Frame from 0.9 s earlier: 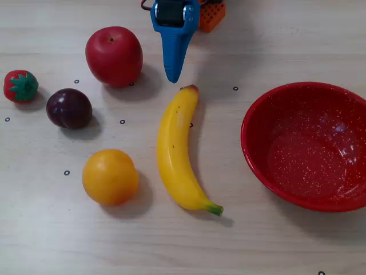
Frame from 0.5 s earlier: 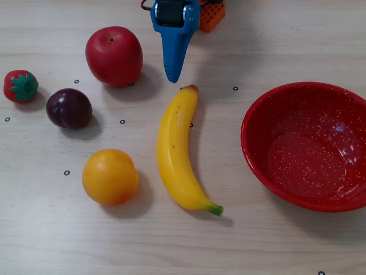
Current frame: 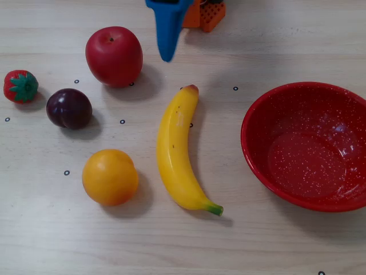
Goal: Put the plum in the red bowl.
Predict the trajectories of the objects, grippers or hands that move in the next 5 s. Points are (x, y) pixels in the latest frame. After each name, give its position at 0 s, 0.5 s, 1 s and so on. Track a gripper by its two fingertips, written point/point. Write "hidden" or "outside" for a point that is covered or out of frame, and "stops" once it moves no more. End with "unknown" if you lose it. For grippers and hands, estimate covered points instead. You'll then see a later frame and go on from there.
dark purple plum: (69, 109) (69, 109) (69, 109) (69, 109) (70, 107) (71, 106) (72, 106) (64, 99) (52, 88) (69, 71) (208, 27)
blue robot gripper: (166, 61)/(169, 57) (116, 30)/(120, 27) (32, 71)/(59, 44) (40, 107)/(57, 62) (61, 119)/(72, 71) (73, 129)/(80, 80) (71, 137)/(78, 89) (62, 132)/(70, 87) (47, 119)/(56, 76) (35, 109)/(46, 68) outside

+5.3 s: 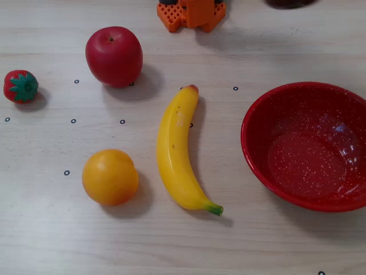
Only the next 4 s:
dark purple plum: (290, 0) (309, 98) (306, 129) (299, 151) (293, 149) stops
blue robot gripper: outside (328, 127)/(289, 95) (341, 124)/(298, 95) (316, 80)/(291, 65) (208, 19)/(208, 15) (171, 40)/(173, 37) (173, 74)/(175, 69) (175, 83)/(177, 77) (176, 82)/(177, 76)

